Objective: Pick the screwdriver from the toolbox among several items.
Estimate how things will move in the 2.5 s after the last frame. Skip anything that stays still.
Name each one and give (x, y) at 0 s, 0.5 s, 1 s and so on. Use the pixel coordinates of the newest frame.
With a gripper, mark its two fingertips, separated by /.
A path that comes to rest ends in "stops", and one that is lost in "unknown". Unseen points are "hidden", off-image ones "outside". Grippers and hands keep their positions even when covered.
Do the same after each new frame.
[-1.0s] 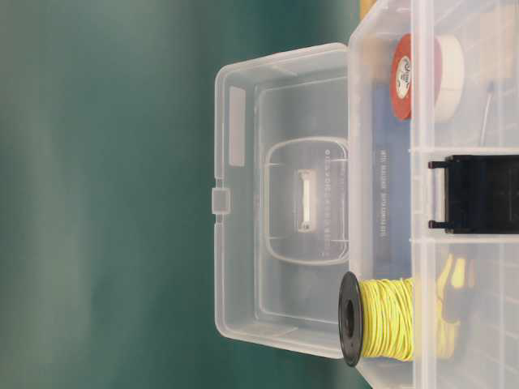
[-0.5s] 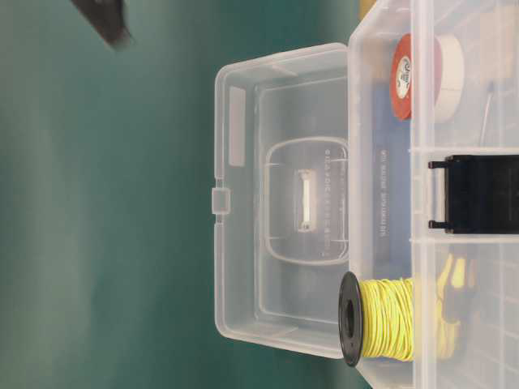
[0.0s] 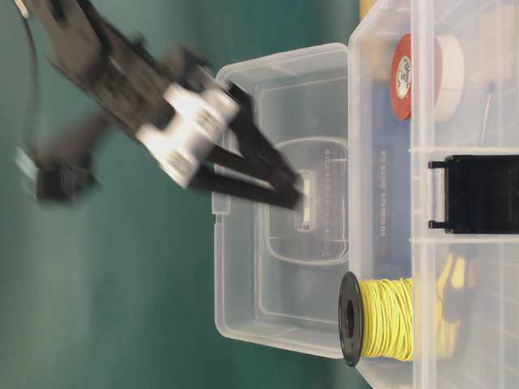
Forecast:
black and yellow screwdriver: (465, 231) (465, 231) (467, 230) (398, 217) (281, 197) (441, 284)
black robot gripper: (298, 207)/(302, 190) (442, 277)/(435, 261) (459, 289)/(452, 269) (384, 274)/(377, 256) (246, 242)/(239, 228) (433, 293)/(431, 277)

